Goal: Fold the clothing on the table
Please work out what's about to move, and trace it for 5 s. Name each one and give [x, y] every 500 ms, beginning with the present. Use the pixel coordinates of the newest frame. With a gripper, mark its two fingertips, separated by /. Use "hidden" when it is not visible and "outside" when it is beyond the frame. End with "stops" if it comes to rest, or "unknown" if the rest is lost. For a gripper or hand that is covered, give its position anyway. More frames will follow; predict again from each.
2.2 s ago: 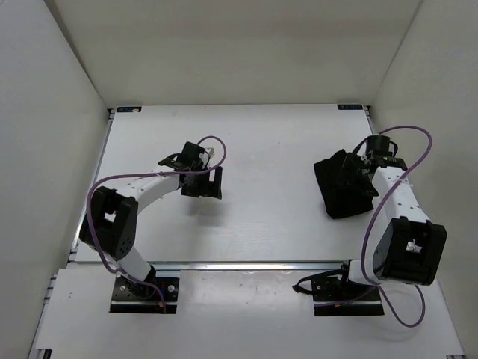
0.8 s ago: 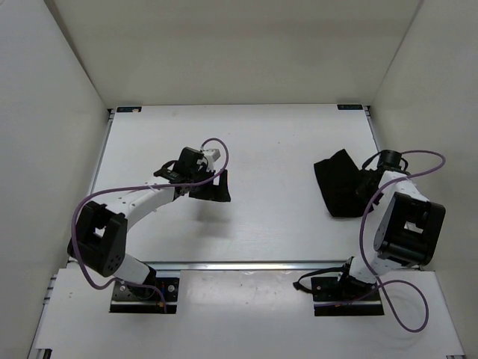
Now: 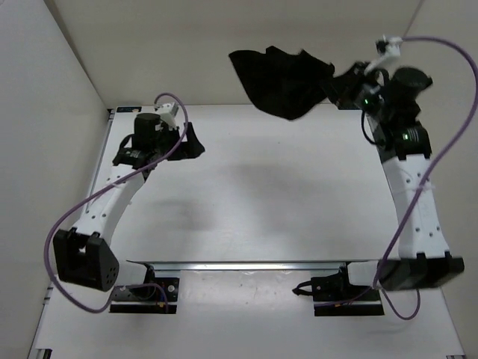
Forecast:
black cloth garment: [281, 81] [255, 206] [270, 145] [276, 156] [276, 159] [276, 160] [274, 160] [272, 161] [267, 174] [264, 181] [263, 183]
robot's left gripper: [183, 148]/[206, 146] [186, 147]/[209, 147] [192, 150]/[215, 149] [209, 164]/[230, 164] [233, 181]/[252, 181] [249, 176]/[264, 176] [256, 179]/[256, 179] [238, 170]/[238, 170] [220, 167]/[220, 167] [217, 189]/[230, 190] [228, 159]/[246, 160]
robot's right gripper: [318, 86]/[319, 86] [269, 185]/[270, 185] [271, 128]/[272, 128] [292, 179]/[305, 182] [288, 184]/[301, 187] [271, 176]/[285, 178] [277, 181]/[277, 181] [307, 167]/[307, 167] [317, 191]/[317, 191] [309, 175]/[320, 178] [290, 162]/[302, 163]

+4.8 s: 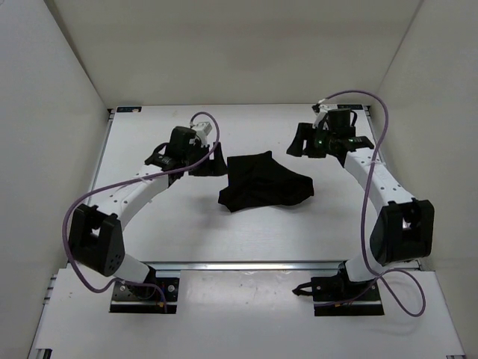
black cloth garment: [263, 183] [263, 183] [263, 183] [263, 183] [274, 147] [198, 108] [248, 169] [249, 177] [244, 182] [242, 185] [240, 186]
robot's left gripper: [210, 170]/[230, 170] [244, 177]/[258, 179] [253, 178]/[260, 180] [260, 169]/[261, 169] [250, 111]/[251, 111] [211, 91]/[212, 91] [236, 125]/[237, 125] [226, 182]/[227, 183] [220, 202]/[221, 202] [214, 209]/[215, 209] [214, 208]/[215, 208]
robot's right gripper: [289, 152]/[301, 153] [302, 181]/[314, 185] [303, 185]/[315, 190] [307, 188]/[307, 188] [328, 117]/[328, 117] [304, 112]/[304, 112] [290, 156]/[291, 156] [289, 160]/[298, 162] [253, 162]/[262, 161] [229, 182]/[240, 174] [224, 185]/[234, 175]

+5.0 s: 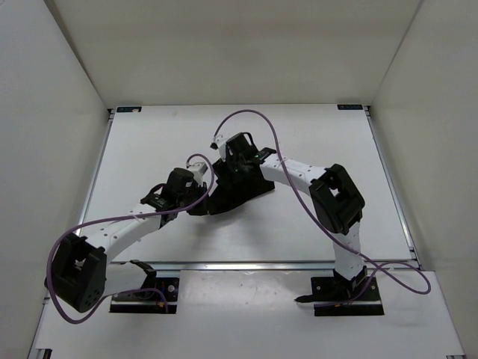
black cloth garment: [240, 186] [241, 178] [244, 145] [259, 131] [253, 136] [256, 95] [249, 162] [244, 208] [250, 157] [246, 141] [247, 164]
robot's left gripper: [214, 208]/[215, 208] [213, 205]/[213, 205] [199, 141]/[200, 141] [204, 96]/[205, 96] [207, 130]/[208, 130] [204, 54]/[205, 54] [204, 195]/[205, 195] [202, 220]/[203, 220] [212, 151]/[213, 151] [208, 110]/[209, 110] [206, 198]/[207, 198]
robot's right gripper: [223, 185]/[234, 174] [235, 172]/[235, 172] [255, 118]/[255, 118] [308, 101]/[308, 101] [300, 131]/[300, 131] [316, 51]/[316, 51] [294, 198]/[294, 198] [286, 221]/[286, 221] [292, 143]/[292, 143] [302, 121]/[302, 121] [290, 190]/[290, 190]

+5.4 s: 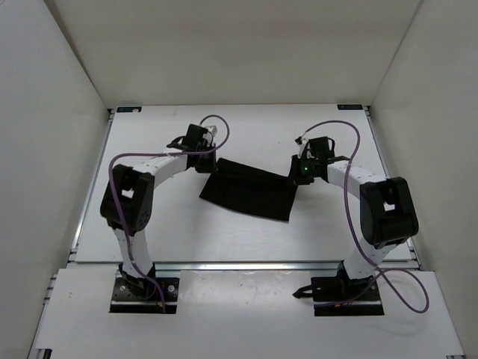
black cloth garment: [249, 191] [252, 188] [254, 187] [255, 186] [262, 178] [261, 175] [253, 182] [249, 188] [249, 192] [249, 197] [249, 198]
robot's left gripper: [216, 172]/[217, 172] [203, 152]/[224, 151] [208, 179]/[228, 180] [208, 182]/[223, 182] [222, 186]/[222, 186] [231, 187]/[231, 187] [231, 187]/[231, 187] [233, 193]/[234, 193] [230, 193]/[230, 193] [233, 202]/[233, 202] [236, 197]/[236, 197]
robot's right gripper: [287, 183]/[287, 183] [286, 168]/[298, 169] [287, 195]/[300, 197] [291, 196]/[295, 197] [297, 182]/[297, 182] [266, 155]/[266, 155] [245, 172]/[245, 172] [233, 182]/[242, 178] [260, 172]/[260, 172] [254, 190]/[254, 190] [241, 212]/[241, 212]

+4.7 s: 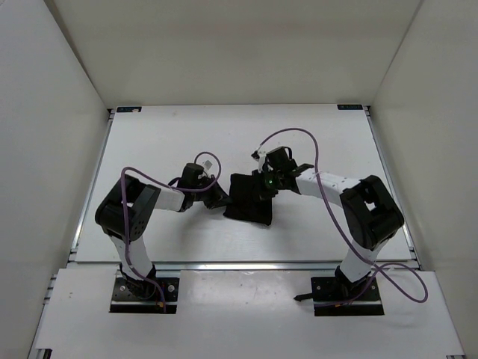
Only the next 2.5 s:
robot's left gripper: [233, 202]/[233, 202] [238, 195]/[238, 195] [218, 179]/[226, 172] [235, 196]/[235, 196] [225, 194]/[225, 194] [203, 170]/[225, 168]
robot's right gripper: [249, 201]/[249, 201] [239, 212]/[239, 212] [256, 187]/[256, 187] [256, 190]/[256, 190] [262, 173]/[262, 173] [272, 169]/[281, 168]

